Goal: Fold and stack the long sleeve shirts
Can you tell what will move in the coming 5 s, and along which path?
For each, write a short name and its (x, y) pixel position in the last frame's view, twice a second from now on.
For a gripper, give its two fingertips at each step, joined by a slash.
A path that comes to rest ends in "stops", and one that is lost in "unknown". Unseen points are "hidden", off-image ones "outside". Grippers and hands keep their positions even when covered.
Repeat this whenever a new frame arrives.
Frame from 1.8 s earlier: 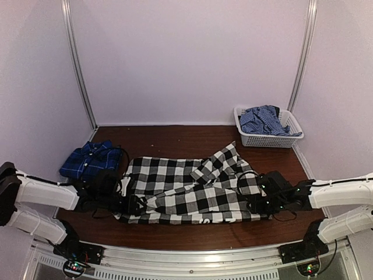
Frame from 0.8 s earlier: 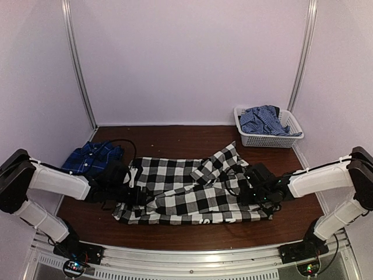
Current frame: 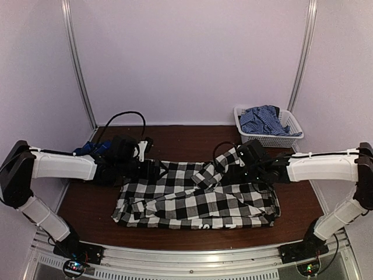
left gripper: (168, 170)/(163, 176) (161, 163)/(157, 169) (156, 163)/(152, 168) (146, 157)/(143, 162) (143, 152)/(140, 157) (146, 150)/(144, 155) (153, 151)/(150, 154) (158, 154)/(154, 158) (157, 160)/(150, 163) (156, 162)/(147, 165) (158, 165)/(149, 168)
right gripper: (222, 176)/(227, 183) (201, 172)/(207, 180) (210, 161)/(216, 168) (229, 134)/(232, 139) (241, 119)/(243, 123) (249, 122)/(251, 126) (258, 135)/(260, 138) (263, 141)/(265, 145) (261, 144)/(263, 147) (262, 145)/(263, 149) (268, 151)/(270, 155)

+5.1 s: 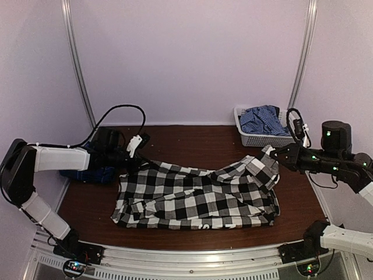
left gripper: (159, 166)/(150, 169) (154, 177)/(146, 180) (149, 184)/(144, 189) (161, 185)/(156, 190) (176, 189)/(170, 194) (179, 191)/(173, 196) (203, 185)/(194, 192) (226, 195)/(213, 203) (232, 201)/(221, 209) (240, 199)/(232, 209) (241, 188)/(234, 199)
right gripper: (270, 153)/(272, 156) (272, 168)/(274, 172) (270, 175)/(272, 178) (271, 173)/(273, 176) (273, 171)/(274, 174) (267, 181)/(269, 184) (252, 176)/(254, 179) (238, 171)/(240, 174) (232, 168)/(233, 171) stops

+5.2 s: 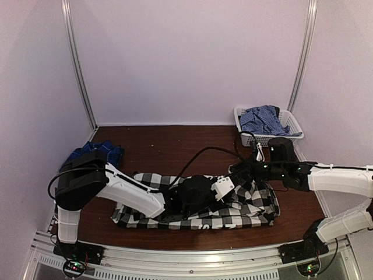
left gripper: (241, 182)/(234, 194) (233, 186)/(226, 199) (225, 184)/(221, 191) (219, 181)/(216, 184) (218, 179)/(217, 182) (222, 179)/(220, 182) (225, 176)/(224, 179) (238, 171)/(236, 174) (243, 197)/(240, 200) (242, 205)/(238, 208) (239, 202)/(235, 206)
right gripper: (230, 168)/(232, 171) (231, 169)/(233, 172) (232, 169)/(234, 173) (233, 169)/(235, 172) (233, 167)/(236, 171) (235, 167)/(239, 173) (239, 166)/(245, 173) (267, 152)/(272, 161) (269, 154)/(272, 162) (262, 159)/(267, 166) (254, 166)/(260, 173)

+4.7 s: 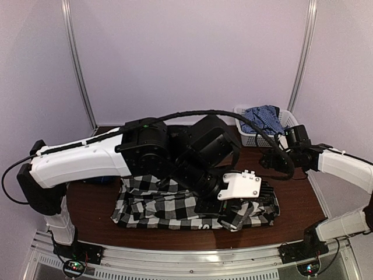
left gripper: (241, 205)/(238, 208) (237, 200)/(233, 204) (217, 180)/(214, 182) (199, 171)/(196, 173) (171, 168)/(169, 170) (167, 161)/(166, 164) (168, 173)/(166, 176) (167, 170)/(165, 173) (167, 169)/(165, 172) (167, 170)/(164, 173) (166, 164)/(164, 166)
right gripper: (259, 160)/(265, 168) (251, 169)/(256, 177) (252, 181)/(257, 189) (253, 178)/(257, 186) (252, 171)/(257, 178) (250, 170)/(256, 177) (250, 173)/(256, 180) stops

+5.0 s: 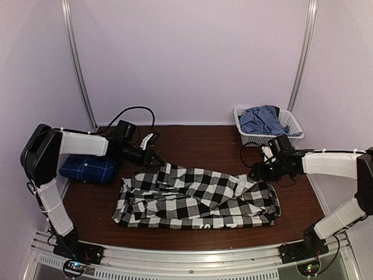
black and white checkered shirt: (196, 199) (196, 197) (196, 198) (196, 201) (196, 201) (196, 201) (197, 200) (197, 199) (197, 199) (196, 198) (182, 190)
left gripper: (166, 164)/(164, 166) (164, 153)/(163, 156) (158, 161)/(156, 163) (156, 174)/(153, 177) (154, 168)/(149, 172) (168, 184)/(161, 189) (169, 181)/(164, 187) (170, 178)/(165, 185) (170, 182)/(164, 188) (165, 186)/(159, 192) (159, 193)/(153, 201)
right gripper: (248, 174)/(254, 181) (248, 172)/(254, 179) (248, 173)/(254, 180) (245, 179)/(251, 186) (242, 176)/(248, 183) (234, 184)/(240, 190) (235, 186)/(242, 193) (237, 187)/(244, 193) (238, 186)/(245, 192) (233, 183)/(240, 190) (204, 153)/(210, 160)

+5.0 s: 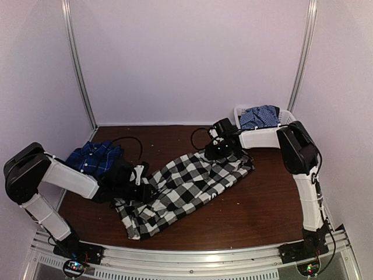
black and white checkered shirt: (181, 190) (188, 195) (187, 194) (186, 192) (192, 184) (198, 181) stops
left gripper: (159, 192)/(152, 200) (172, 206)/(162, 213) (180, 184)/(172, 192) (176, 196)/(165, 205) (183, 199)/(174, 208) (190, 187)/(179, 197) (178, 172)/(168, 186) (166, 180)/(154, 196) (168, 194)/(155, 207) (169, 207)/(156, 218) (171, 219)/(156, 227)
right gripper: (205, 153)/(210, 160) (198, 148)/(204, 155) (205, 165)/(212, 172) (201, 166)/(209, 173) (200, 155)/(207, 162) (214, 147)/(220, 156) (224, 153)/(232, 165) (217, 187)/(230, 199) (218, 199)/(229, 210) (219, 211)/(229, 222) (220, 222)/(228, 232)

